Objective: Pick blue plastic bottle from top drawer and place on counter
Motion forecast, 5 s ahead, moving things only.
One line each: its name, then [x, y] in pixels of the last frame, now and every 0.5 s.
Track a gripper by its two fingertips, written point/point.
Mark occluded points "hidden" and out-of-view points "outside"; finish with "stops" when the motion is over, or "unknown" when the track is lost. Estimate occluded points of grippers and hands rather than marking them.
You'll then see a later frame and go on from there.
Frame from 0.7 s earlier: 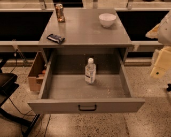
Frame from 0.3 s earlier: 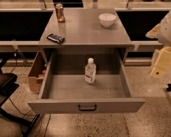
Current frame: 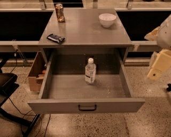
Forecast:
clear plastic water bottle: [90, 72] [90, 72] [90, 72] [90, 72] [90, 72] [90, 72] [89, 71] [86, 70] [83, 68] [84, 59] [85, 35]
robot gripper with yellow fingers: [147, 81]/[145, 37] [130, 89]/[132, 53] [118, 88]/[123, 56] [110, 84]/[117, 55] [102, 79]/[111, 53] [96, 79]/[104, 56] [90, 75]/[96, 60] [85, 73]/[88, 64] [81, 72]/[84, 62] [82, 63]/[85, 52] [82, 38]/[85, 29]

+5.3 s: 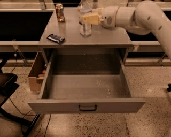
clear plastic water bottle: [85, 17] [80, 3] [79, 3] [78, 9] [75, 17] [75, 17] [74, 17] [73, 18] stops
robot gripper with yellow fingers: [81, 19]/[84, 11] [76, 3]/[79, 0] [75, 3]/[78, 1] [74, 10]/[77, 5] [71, 18]/[75, 13] [71, 18]/[75, 13] [70, 20]/[78, 12] [68, 23]/[82, 12] [66, 24]/[82, 11] [79, 15]/[91, 6] [92, 6]/[100, 0]

